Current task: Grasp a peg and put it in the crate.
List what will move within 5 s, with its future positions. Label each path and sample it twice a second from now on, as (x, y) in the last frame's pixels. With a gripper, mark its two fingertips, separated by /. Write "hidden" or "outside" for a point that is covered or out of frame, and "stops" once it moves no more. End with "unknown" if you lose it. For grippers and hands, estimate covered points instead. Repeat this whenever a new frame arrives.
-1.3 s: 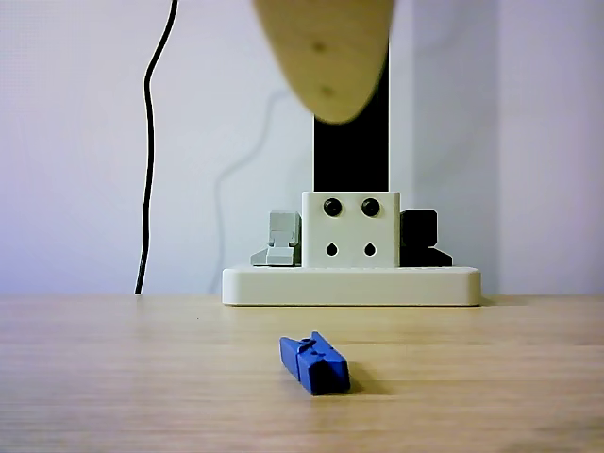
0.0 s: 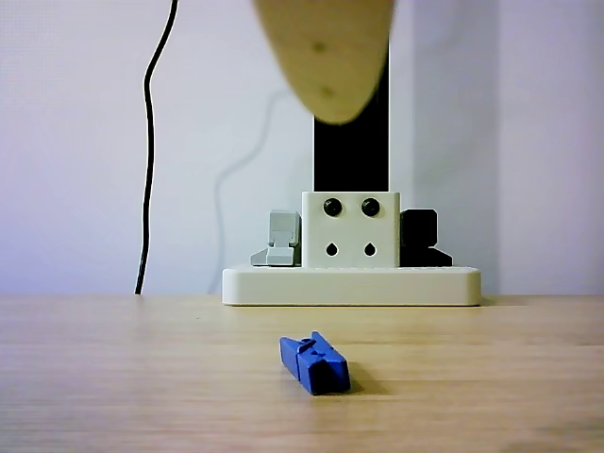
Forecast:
blue clothes peg: (314, 363) (314, 363) (283, 362) (288, 360) (363, 360) (351, 360) (333, 360) (333, 360) (333, 360) (320, 360) (304, 360)
robot gripper: (332, 113)/(336, 122) outside outside (348, 108)/(390, 121) (345, 168)/(389, 178) (344, 228)/(386, 236) (344, 185)/(385, 192) (343, 171)/(383, 178) (269, 173)/(382, 176) (246, 249)/(383, 250) (240, 341)/(384, 342)

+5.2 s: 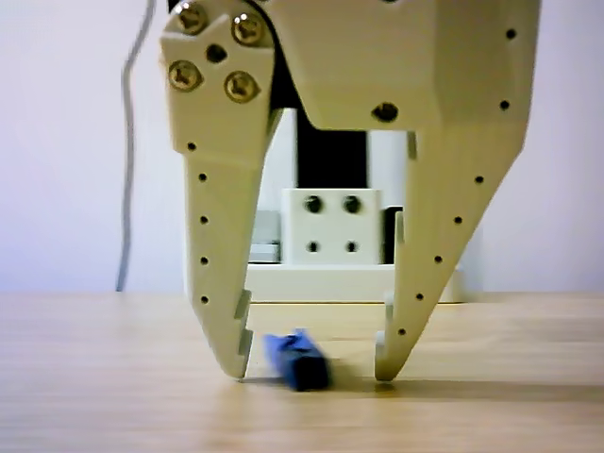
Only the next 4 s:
blue clothes peg: (297, 360) (315, 254) (333, 147) (350, 40) (353, 79) (344, 169) (311, 216) (354, 217) hidden
robot gripper: (238, 378)/(384, 379) (267, 270)/(381, 273) (296, 161)/(378, 167) (325, 53)/(375, 61) (326, 97)/(376, 106) (314, 176)/(378, 185) (290, 153)/(379, 164) (349, 79)/(379, 89) outside

